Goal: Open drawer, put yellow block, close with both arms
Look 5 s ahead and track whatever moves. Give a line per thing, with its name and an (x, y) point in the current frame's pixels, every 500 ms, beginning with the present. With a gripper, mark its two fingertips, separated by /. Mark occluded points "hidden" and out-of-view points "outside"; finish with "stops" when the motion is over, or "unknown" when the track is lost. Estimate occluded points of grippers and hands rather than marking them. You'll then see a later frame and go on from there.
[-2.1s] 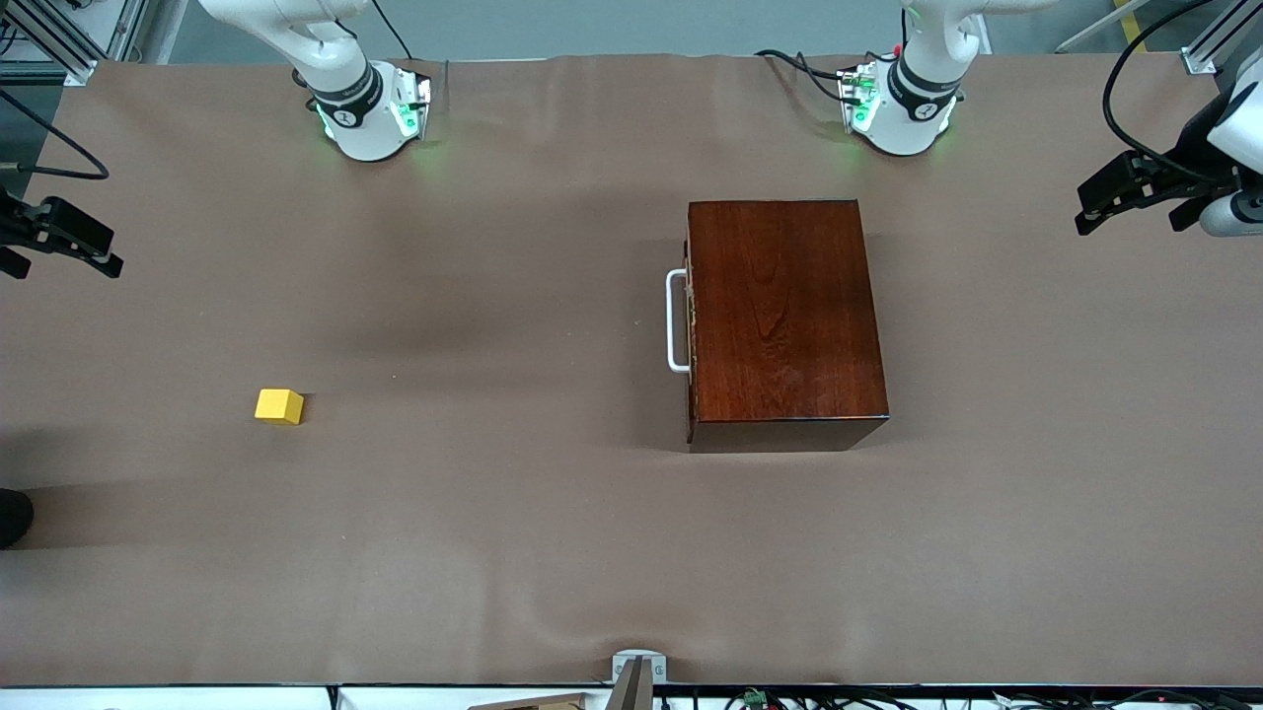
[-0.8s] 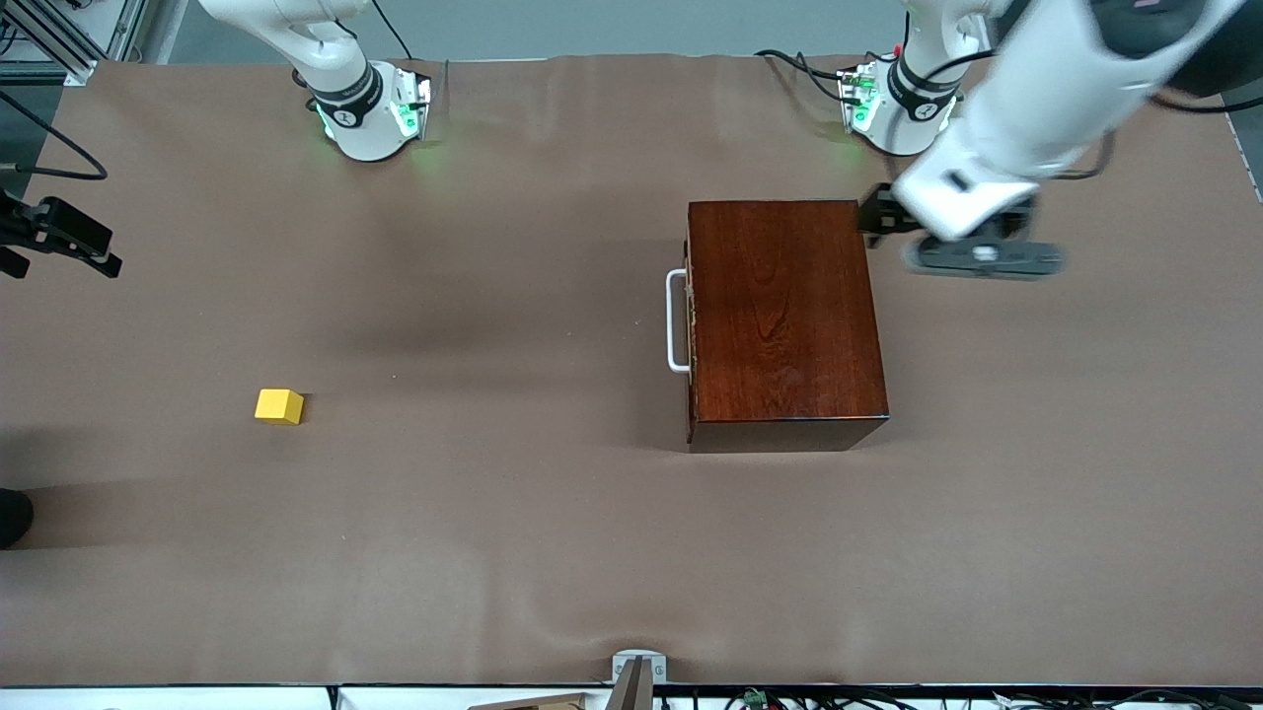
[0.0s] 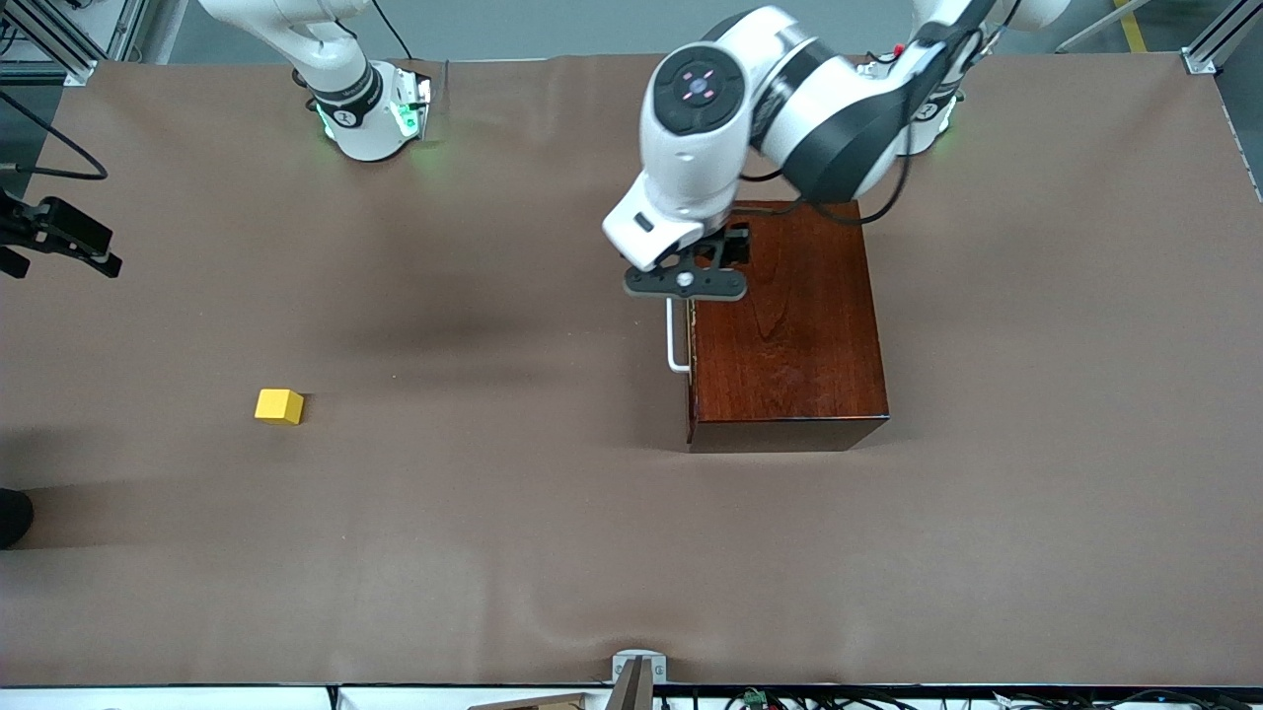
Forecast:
wooden drawer with white handle: (768, 323) (768, 323) (768, 323) (768, 323) (766, 323) (757, 323) (732, 324) (700, 325) (688, 325) stops
robot's left gripper: (647, 264)/(715, 267) (608, 285)/(667, 281) (622, 304)/(675, 300) (626, 310)/(677, 306) (619, 320)/(671, 313) (610, 325)/(663, 315) (571, 326)/(625, 316) (545, 326)/(600, 317) (523, 324)/(579, 316) (553, 338)/(615, 322) (715, 331)/(788, 302)
robot's right gripper: (29, 270)/(115, 270) (29, 270)/(115, 270) (29, 270)/(115, 270) (29, 270)/(115, 270) (28, 270)/(115, 270) (28, 270)/(115, 270) (28, 270)/(114, 270) (28, 270)/(114, 270) (28, 270)/(114, 270) (37, 274)/(121, 273) (52, 285)/(134, 284)

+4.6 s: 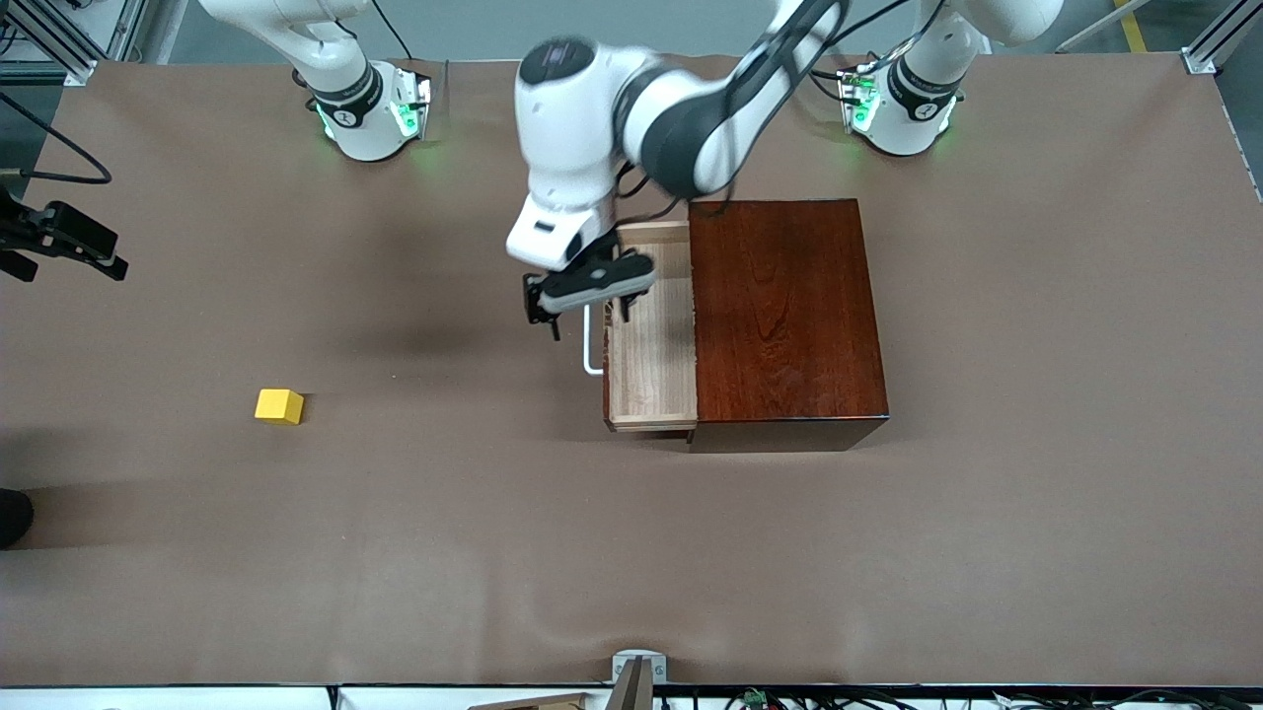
robot's left gripper: (559, 336)/(622, 319) (745, 331)/(819, 301) (944, 331)/(1029, 302) (1097, 306)/(1186, 288) (1136, 290)/(1226, 276) (1132, 274)/(1223, 262) (1115, 269)/(1205, 259) (1092, 257)/(1179, 250) stops
robot's right gripper: (37, 274)/(122, 273) (54, 286)/(136, 285) (84, 317)/(161, 316) (112, 359)/(186, 358) (141, 387)/(212, 385) (170, 410)/(235, 409) (192, 418)/(250, 422) (214, 425)/(267, 430) (225, 419)/(276, 426) (246, 410)/(294, 416) (264, 407)/(293, 410)

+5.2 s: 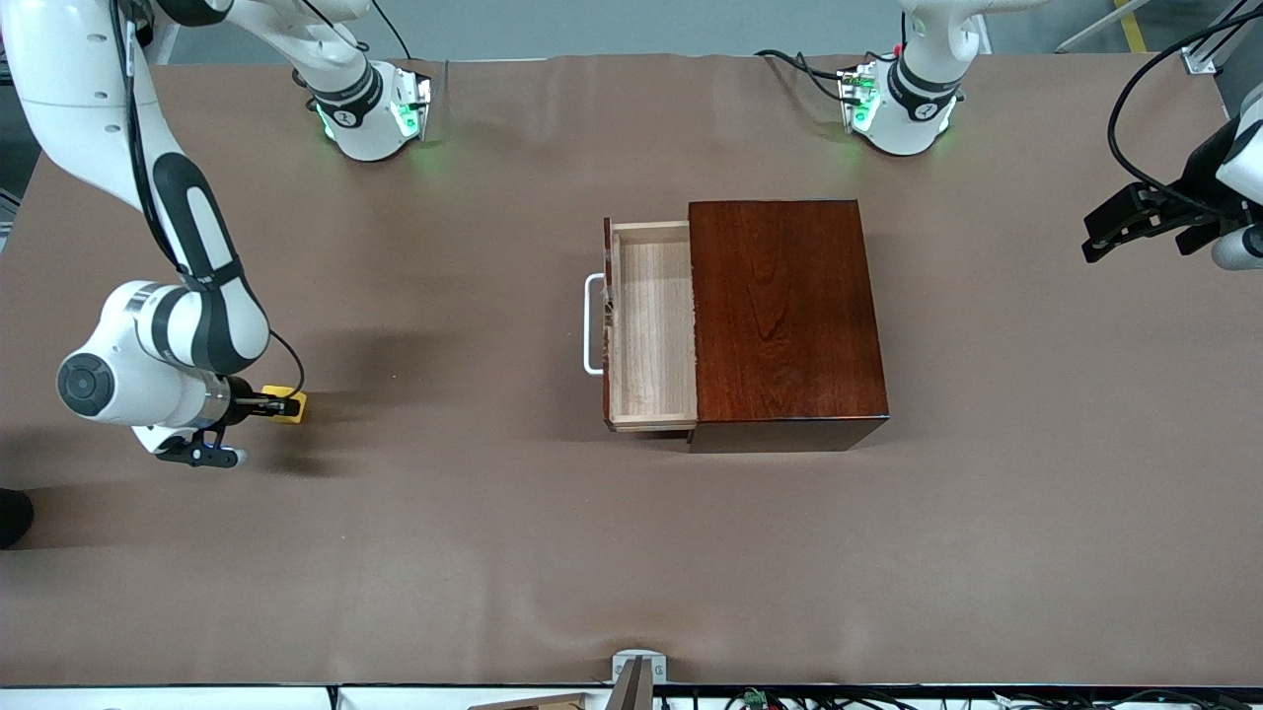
yellow block: (282, 404) (284, 388) (286, 364) (311, 332) (367, 296) (463, 272) (538, 271) (588, 287) (626, 299) (633, 303) (640, 308)
robot's left gripper: (1090, 256)/(1177, 248) (1090, 257)/(1177, 249) (1089, 257)/(1176, 249) (1089, 257)/(1176, 250) (1089, 257)/(1176, 250) (1092, 258)/(1179, 250) (1093, 258)/(1180, 250) (1086, 252)/(1173, 245) (1083, 240)/(1171, 233) (1037, 237)/(1125, 236) (929, 252)/(1010, 255)
robot's right gripper: (263, 405)/(291, 408) (261, 390)/(292, 396) (266, 361)/(297, 373) (272, 326)/(302, 345) (345, 286)/(371, 312) (457, 253)/(476, 284) (544, 254)/(556, 288) (595, 275)/(602, 309) (621, 285)/(626, 319) (635, 289)/(640, 321) (639, 294)/(645, 325)

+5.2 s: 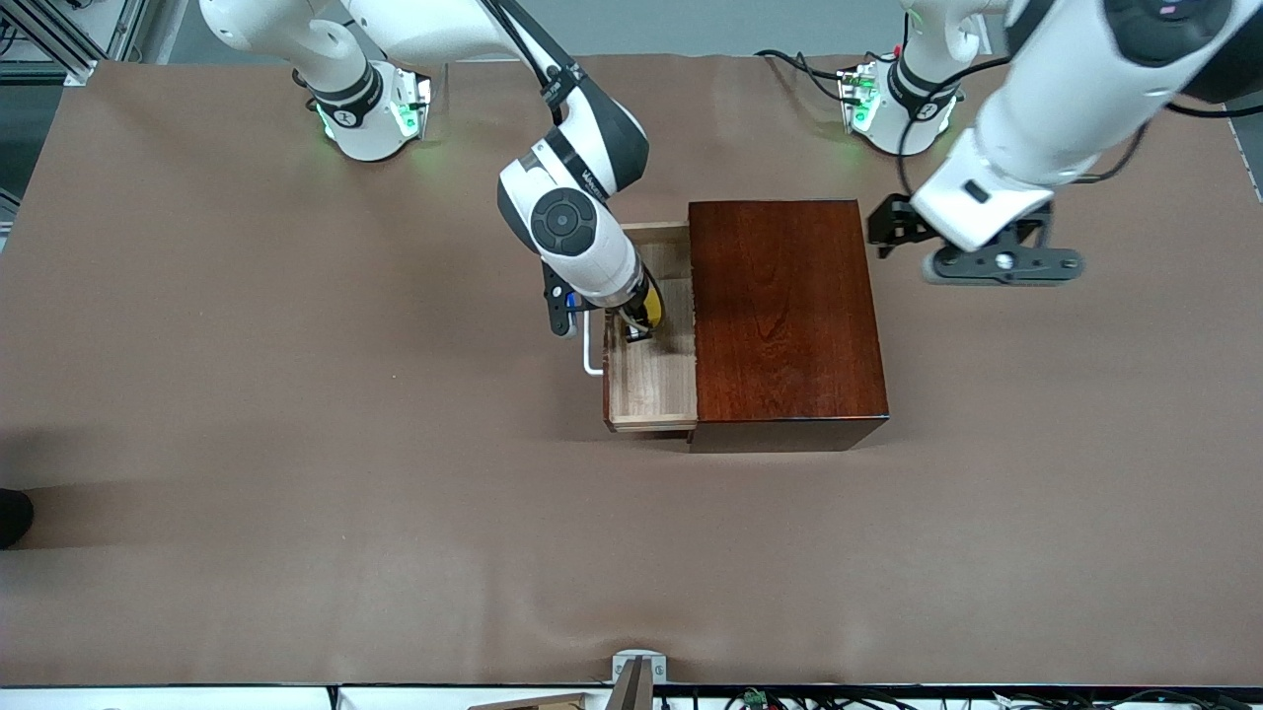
yellow block: (643, 310) (645, 310) (645, 310) (645, 310) (645, 310) (645, 310) (645, 310) (660, 309) (685, 308) hidden hidden
wooden drawer with white handle: (687, 325) (687, 325) (687, 325) (687, 325) (687, 325) (687, 325) (687, 325) (703, 325) (743, 323) (766, 323) (768, 323)
robot's left gripper: (881, 252)/(960, 253) (798, 260)/(872, 252) (715, 263)/(782, 246) (614, 293)/(668, 263) (557, 324)/(600, 287) (524, 340)/(561, 306) (535, 346)/(568, 310) (558, 348)/(587, 307) (620, 350)/(644, 304) (640, 352)/(660, 304) (629, 354)/(658, 308)
robot's right gripper: (640, 296)/(646, 326) (630, 280)/(639, 336) (577, 289)/(586, 352) (530, 303)/(538, 371) (445, 312)/(458, 381) (359, 324)/(386, 389) (278, 322)/(315, 377) (181, 321)/(230, 361) (118, 317)/(187, 327) (83, 298)/(162, 299) (85, 271)/(164, 265)

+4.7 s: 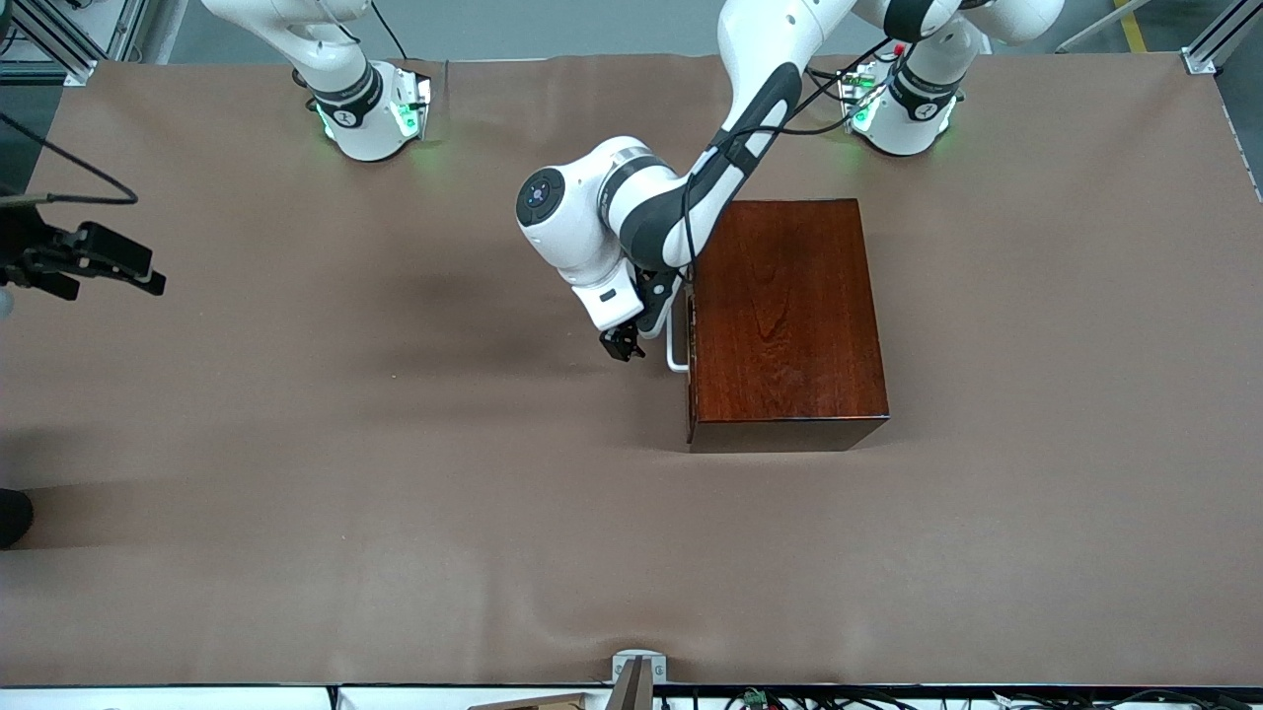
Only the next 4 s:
robot's left gripper: (639, 353)/(660, 305) (627, 353)/(664, 308) (703, 374)/(747, 324) (848, 358)/(907, 308) (1010, 338)/(1090, 303) (1078, 309)/(1164, 284) (1076, 256)/(1164, 249) (1044, 209)/(1130, 208) (1049, 219)/(1133, 217)
robot's right gripper: (81, 291)/(161, 286) (72, 268)/(152, 260) (66, 269)/(146, 259) (65, 267)/(148, 258) (71, 263)/(154, 253) (113, 270)/(193, 256) (104, 264)/(186, 252) (47, 242)/(136, 233) (49, 275)/(137, 266)

